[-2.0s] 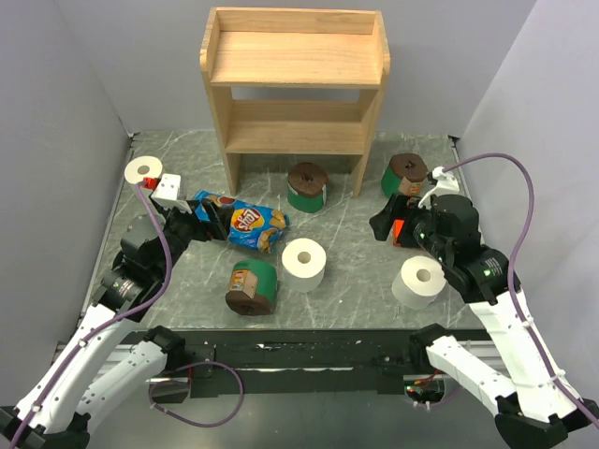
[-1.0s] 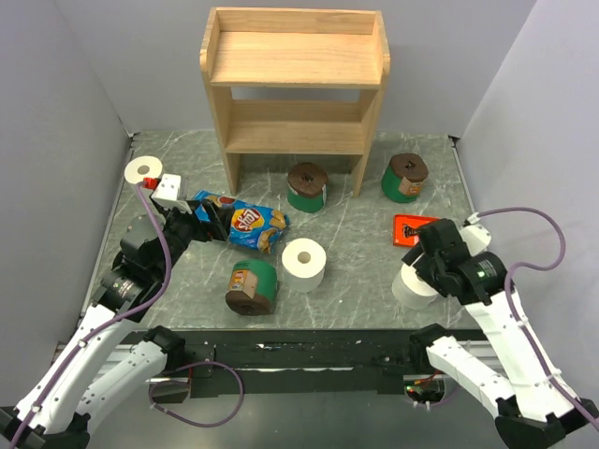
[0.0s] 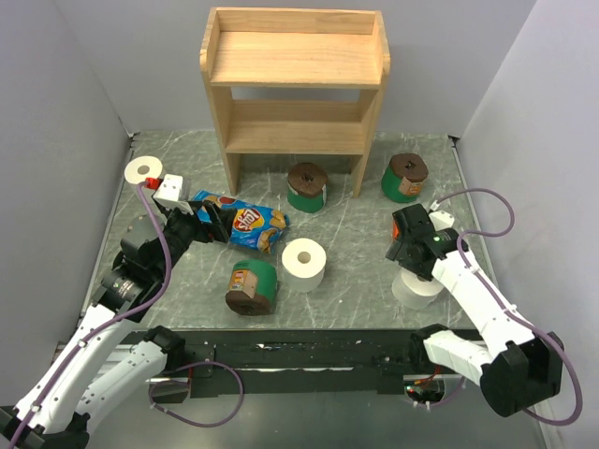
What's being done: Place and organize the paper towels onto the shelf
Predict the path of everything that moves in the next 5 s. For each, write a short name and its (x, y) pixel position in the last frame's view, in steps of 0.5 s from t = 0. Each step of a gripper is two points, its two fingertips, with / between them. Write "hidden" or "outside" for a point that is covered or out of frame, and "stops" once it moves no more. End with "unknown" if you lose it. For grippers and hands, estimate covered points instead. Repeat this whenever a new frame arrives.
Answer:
white paper roll: (418, 283) (400, 273) (379, 263) (357, 252) (357, 252) (356, 251) (355, 245) (349, 208) (338, 140) (340, 121) (339, 120)
robot's left gripper: (202, 201)/(235, 207) (202, 202)/(235, 207) (202, 202)/(235, 207) (204, 202)/(236, 208) (205, 202)/(238, 209) (205, 203)/(238, 209) (206, 203)/(239, 209) (206, 203)/(239, 210) (210, 204)/(242, 212) stops
robot's right gripper: (397, 258)/(421, 271) (399, 263)/(412, 269) (362, 251)/(376, 251) (348, 232)/(375, 232) (369, 242)/(392, 251) (362, 242)/(381, 252) (363, 243)/(377, 251) (360, 203)/(370, 214) (350, 141)/(356, 154) (352, 121)/(356, 135) (350, 120)/(355, 134)

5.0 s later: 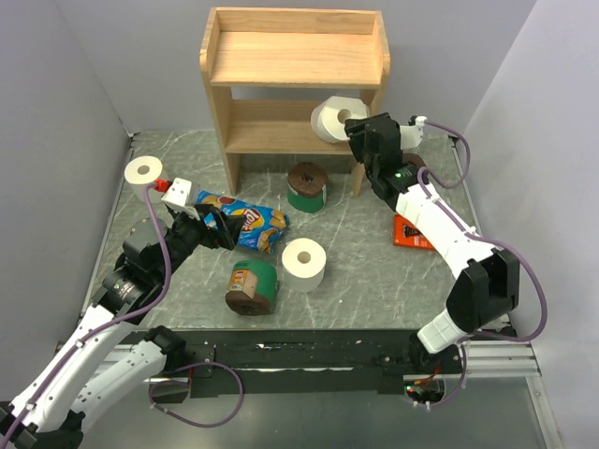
white paper roll: (303, 265) (303, 265) (303, 265) (303, 265) (303, 265) (303, 265) (303, 265) (303, 265) (303, 265) (304, 262) (281, 171)
robot's left gripper: (213, 205)/(245, 214) (215, 206)/(246, 216) (216, 207)/(247, 217) (215, 206)/(247, 216) (231, 211)/(261, 221) (269, 248)/(296, 256) (279, 252)/(305, 258) (282, 250)/(300, 254) (284, 251)/(300, 254) (287, 248)/(300, 250) (260, 166)/(273, 163)
robot's right gripper: (350, 120)/(355, 135) (353, 121)/(359, 136) (350, 108)/(360, 128) (340, 118)/(355, 132) (335, 219)/(356, 224) (348, 254)/(368, 257) (357, 258)/(377, 259) (357, 259)/(378, 259) (360, 258)/(380, 259) (366, 259)/(387, 260) (372, 257)/(392, 257)

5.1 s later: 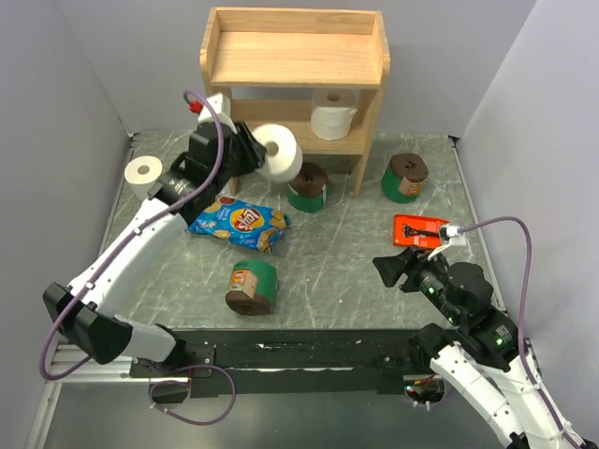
white paper roll: (276, 152) (276, 126) (279, 117) (284, 115) (289, 113) (294, 110) stops
robot's left gripper: (252, 152)/(265, 148) (253, 129)/(266, 123) (259, 127)/(270, 120) (262, 123)/(273, 115) (273, 120)/(283, 113) (278, 117)/(294, 107) (274, 124)/(292, 113) (174, 143)/(194, 115) (140, 186)/(151, 156) (133, 193)/(140, 167) (137, 191)/(143, 169)
robot's right gripper: (373, 257)/(393, 257) (382, 256)/(402, 256) (388, 255)/(407, 256) (389, 255)/(408, 255) (390, 255)/(409, 255) (390, 255)/(409, 255) (390, 255)/(409, 255) (390, 261)/(409, 260) (386, 264)/(406, 264) stops

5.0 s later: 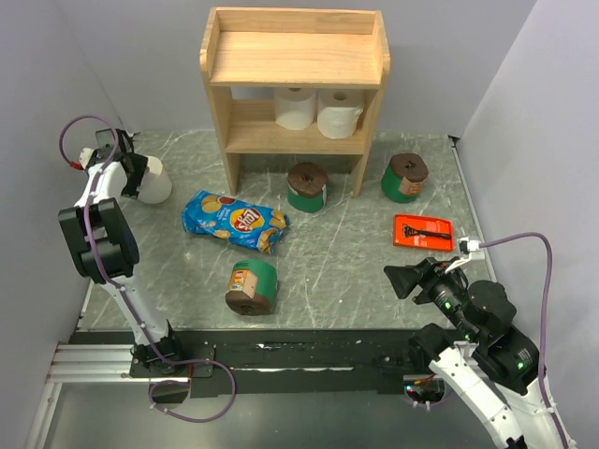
white paper roll: (148, 180) (150, 180) (154, 182) (186, 180) (239, 170) (251, 145) (250, 129) (252, 127) stops
robot's left gripper: (137, 191)/(143, 169) (140, 191)/(146, 173) (141, 191)/(147, 177) (170, 183)/(181, 171) (223, 183)/(235, 173) (231, 152)/(242, 140) (233, 141)/(243, 128) (234, 138)/(244, 125) (232, 133)/(248, 114) (253, 140)/(267, 139) (270, 145)/(280, 149)
robot's right gripper: (384, 264)/(404, 264) (384, 263)/(404, 263) (383, 262)/(403, 262) (388, 262)/(407, 262) (394, 266)/(414, 265) (396, 268)/(416, 266) stops

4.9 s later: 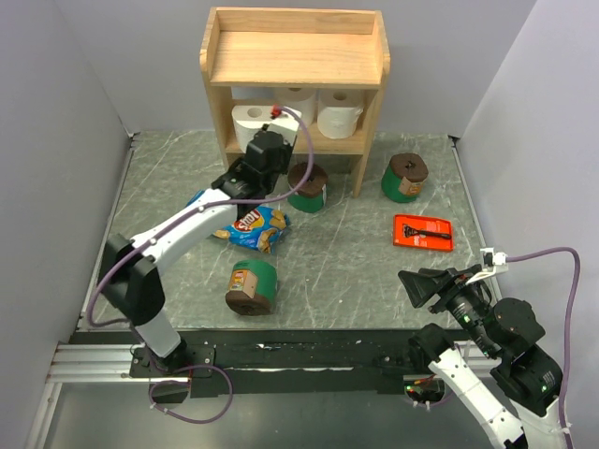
white paper roll: (255, 127) (252, 119) (249, 115) stops
robot's left gripper: (272, 144)/(283, 147) (262, 136)/(272, 141) (249, 126)/(260, 131) (259, 130)/(275, 137) (215, 161)/(252, 162) (207, 251)/(238, 243) (203, 246)/(236, 241) (222, 281)/(244, 273) (223, 290)/(245, 274) (221, 295)/(240, 276) (223, 296)/(241, 277)
robot's right gripper: (399, 268)/(419, 266) (395, 265)/(416, 264) (391, 263)/(413, 263) (387, 258)/(409, 258) (376, 252)/(399, 253) (352, 258)/(372, 256) (281, 264)/(301, 247) (251, 265)/(265, 248) (250, 269)/(260, 255) (256, 281)/(266, 271) (258, 287)/(266, 278)

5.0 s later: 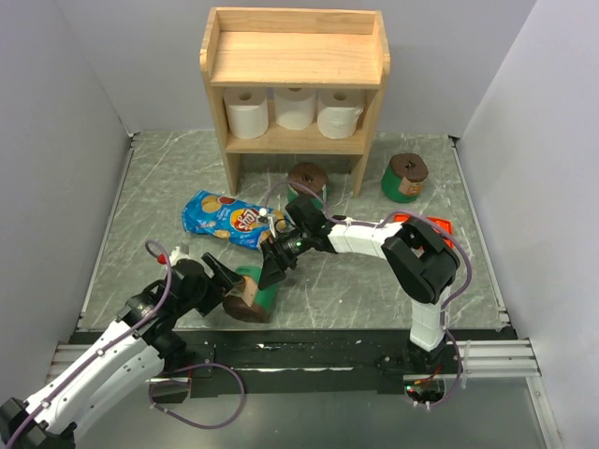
green-wrapped brown roll: (251, 294) (251, 297) (265, 297) (263, 297) (265, 297) (263, 299) (261, 299) (261, 299) (262, 301) (268, 302) (279, 296)
robot's left gripper: (223, 296)/(241, 277) (223, 291)/(241, 272) (235, 275)/(255, 258) (223, 271)/(246, 256) (230, 289)/(251, 274) (232, 292)/(252, 276) (232, 291)/(252, 275) (232, 292)/(252, 275) (234, 292)/(254, 276) (236, 294)/(257, 279) (250, 284)/(272, 269)
robot's right gripper: (258, 288)/(266, 279) (262, 287)/(266, 278) (266, 278)/(275, 267) (277, 278)/(291, 268) (274, 290)/(284, 283) (273, 294)/(281, 288) (276, 285)/(287, 279) (281, 287)/(292, 283) (271, 294)/(278, 292) (273, 295)/(276, 296) (286, 286)/(289, 286)

